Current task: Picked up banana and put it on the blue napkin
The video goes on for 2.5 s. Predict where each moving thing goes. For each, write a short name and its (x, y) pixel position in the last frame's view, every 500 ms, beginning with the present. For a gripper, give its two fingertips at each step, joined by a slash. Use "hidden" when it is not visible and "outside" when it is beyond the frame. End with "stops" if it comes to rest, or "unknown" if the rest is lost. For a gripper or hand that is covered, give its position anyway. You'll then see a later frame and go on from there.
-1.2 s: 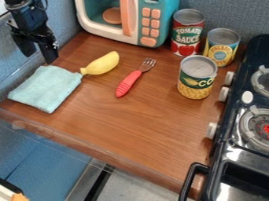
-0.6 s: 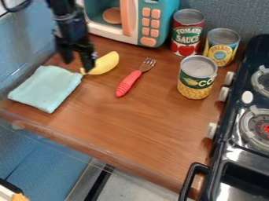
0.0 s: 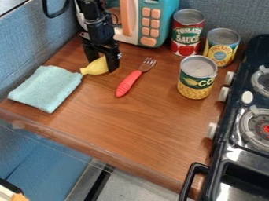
yellow toy banana: (102, 65) (98, 54) (76, 46) (49, 62) (34, 85) (34, 85)
black robot gripper: (95, 63)/(113, 71) (93, 52)/(107, 58) (72, 42)/(87, 48) (45, 58)/(60, 63) (29, 81)/(44, 87) (26, 58)/(47, 67)

